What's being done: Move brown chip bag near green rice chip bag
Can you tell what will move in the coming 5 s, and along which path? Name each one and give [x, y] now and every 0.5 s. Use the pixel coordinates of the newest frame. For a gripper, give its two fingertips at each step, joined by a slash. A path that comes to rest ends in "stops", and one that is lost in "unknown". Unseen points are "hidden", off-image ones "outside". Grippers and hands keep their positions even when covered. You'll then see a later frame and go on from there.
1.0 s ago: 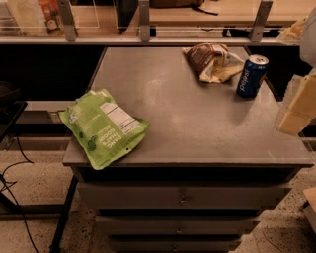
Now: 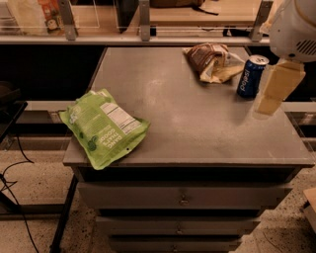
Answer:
robot gripper with tan fingers: [260, 116]/[261, 30] [246, 98]/[251, 27] [240, 90]/[246, 31] [235, 86]/[241, 35] [229, 84]/[236, 39] [222, 84]/[230, 42] [214, 85]/[223, 45] [210, 85]/[219, 46] [206, 82]/[214, 51] [204, 77]/[209, 59] [203, 72]/[207, 61]

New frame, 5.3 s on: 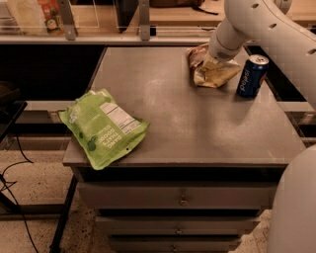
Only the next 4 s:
brown chip bag: [212, 66] [208, 63] [204, 52] [202, 38] [199, 24] [177, 25] [163, 29] [153, 35] [161, 113]
robot gripper with tan fingers: [202, 69]/[205, 63] [200, 57]/[202, 52] [199, 42]/[200, 37] [197, 25]/[199, 20] [196, 8]/[197, 3] [173, 7]/[174, 1] [158, 10]/[159, 4] [147, 15]/[147, 9] [142, 38]/[141, 1]

